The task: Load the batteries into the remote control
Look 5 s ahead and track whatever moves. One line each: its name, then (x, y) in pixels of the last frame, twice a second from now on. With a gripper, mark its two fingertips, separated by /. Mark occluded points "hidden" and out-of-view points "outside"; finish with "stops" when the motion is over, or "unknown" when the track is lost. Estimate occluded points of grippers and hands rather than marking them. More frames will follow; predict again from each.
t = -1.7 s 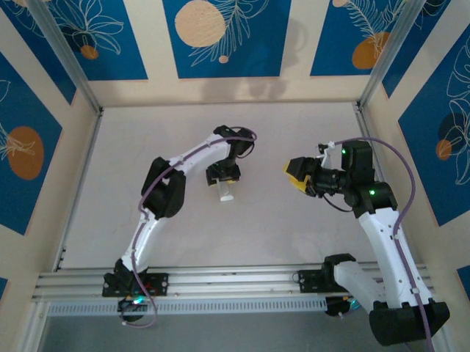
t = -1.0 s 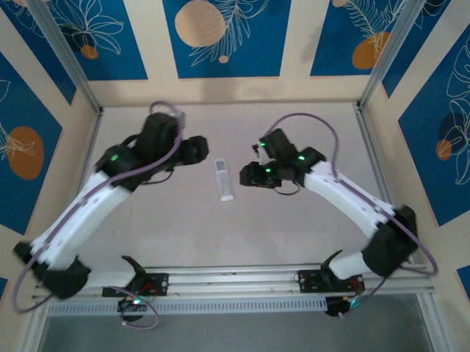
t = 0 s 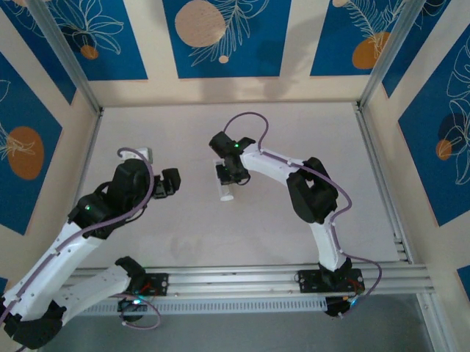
robot's right gripper: (228, 181)/(230, 181) (226, 185)/(228, 184) (224, 185)/(229, 185) (226, 193)/(230, 192) (225, 192)/(228, 191) (221, 184)/(230, 182) (221, 191)/(231, 188) (221, 189)/(228, 187) (221, 189)/(229, 187) (223, 189)/(229, 188) (222, 182)/(228, 181)

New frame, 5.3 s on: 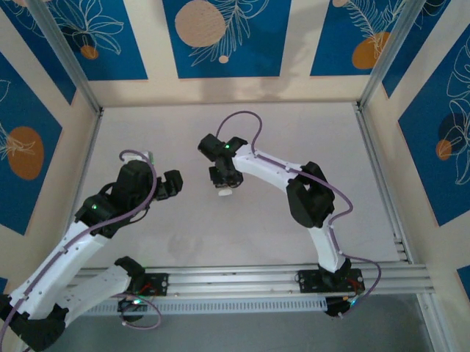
white remote control: (222, 174) (221, 186) (218, 195) stops
white battery cover: (223, 185) (224, 198) (192, 211) (188, 213) hidden hidden hidden hidden hidden hidden hidden
robot's left gripper: (149, 182)/(175, 176) (154, 187)/(180, 180) (175, 194)/(198, 187) (125, 185)/(148, 172) (101, 201)/(125, 187) (103, 202)/(129, 189) (123, 189)/(149, 182) (192, 168)/(207, 189) (230, 150)/(236, 172) (236, 154)/(240, 167) (237, 158)/(239, 164)
robot's right gripper: (222, 184)/(227, 183) (223, 197)/(228, 196) (225, 198)/(232, 196) (193, 204)/(202, 200) (179, 215)/(185, 212) (180, 216)/(184, 214) (188, 207)/(188, 207) (237, 153)/(237, 153) (233, 159)/(233, 159) stops

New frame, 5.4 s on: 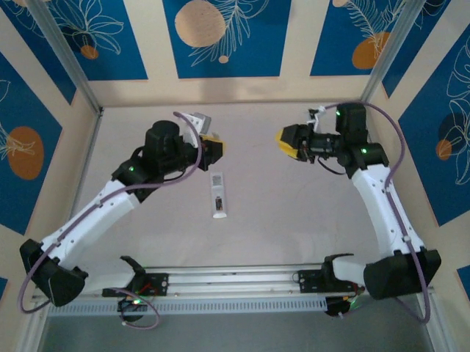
white battery cover: (215, 137) hidden hidden hidden (219, 205) stops
robot's left gripper: (220, 143)/(225, 145) (217, 188)/(223, 187) (217, 198)/(223, 198) (215, 205)/(222, 205) (215, 206)/(222, 205) (214, 206)/(224, 205) (203, 180)/(219, 178) (166, 186)/(183, 185) (168, 191)/(190, 193) stops
robot's right gripper: (274, 138)/(278, 145) (283, 163)/(288, 170) (283, 166)/(288, 173) (283, 167)/(289, 174) (283, 167)/(289, 174) (283, 168)/(289, 176) (265, 177)/(273, 182) (217, 191)/(226, 191) (217, 197)/(221, 196) (214, 200)/(222, 198) (212, 201)/(221, 199)

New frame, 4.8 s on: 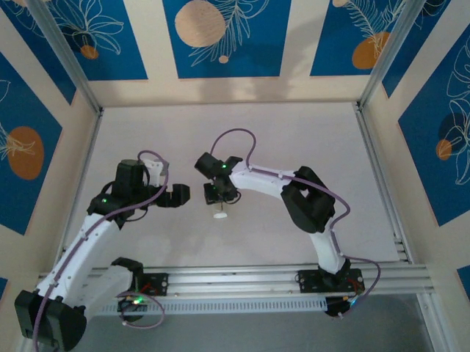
robot's left gripper: (166, 189)/(188, 191) (166, 190)/(188, 192) (167, 189)/(188, 191) (167, 189)/(188, 191) (166, 188)/(188, 191) (167, 189)/(188, 192) (166, 189)/(187, 191) (156, 185)/(180, 187) stops
robot's right gripper: (212, 201)/(222, 199) (211, 200)/(221, 197) (212, 201)/(223, 199) (211, 202)/(222, 201) (214, 202)/(221, 201) (216, 201)/(219, 201) (223, 193)/(223, 193) (223, 192)/(223, 192) (217, 193)/(221, 191) (218, 192)/(228, 190) (225, 190)/(235, 187)

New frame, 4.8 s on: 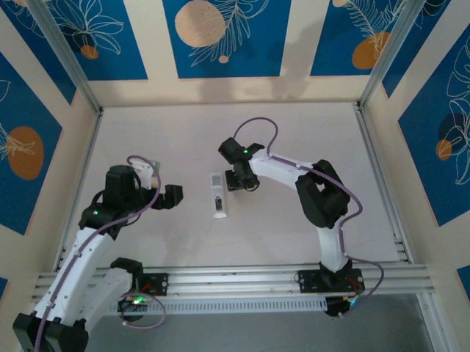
white battery cover: hidden hidden (233, 194) (234, 194) (233, 194) (225, 192) (219, 197) (219, 201) (219, 203) stops
robot's right gripper: (233, 188)/(243, 186) (225, 188)/(234, 186) (227, 188)/(235, 186) (228, 189)/(236, 188) (229, 190)/(236, 189) (220, 182)/(227, 181) (213, 187)/(220, 186) (214, 190)/(221, 189) (214, 192)/(221, 191) stops

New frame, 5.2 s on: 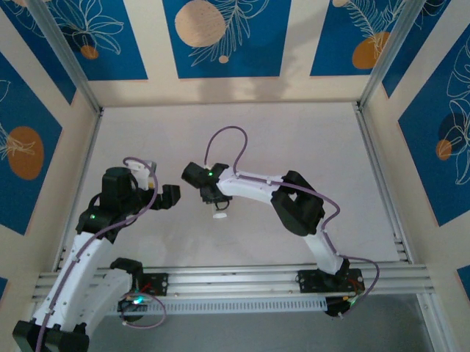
robot's left gripper: (153, 185)/(177, 188) (153, 185)/(177, 188) (153, 185)/(177, 188) (153, 185)/(177, 187) (153, 185)/(177, 187) (152, 185)/(176, 187) (152, 184)/(176, 187) (150, 184)/(174, 186) (163, 181)/(182, 175) (202, 166)/(219, 162) (216, 165)/(218, 165)
robot's right gripper: (215, 195)/(222, 194) (215, 197)/(222, 196) (215, 199)/(222, 198) (215, 200)/(224, 198) (217, 194)/(218, 194) (217, 197)/(217, 197) (209, 190)/(224, 188) (211, 193)/(226, 192) (216, 195)/(224, 195) (217, 181)/(225, 180) (217, 184)/(225, 183)

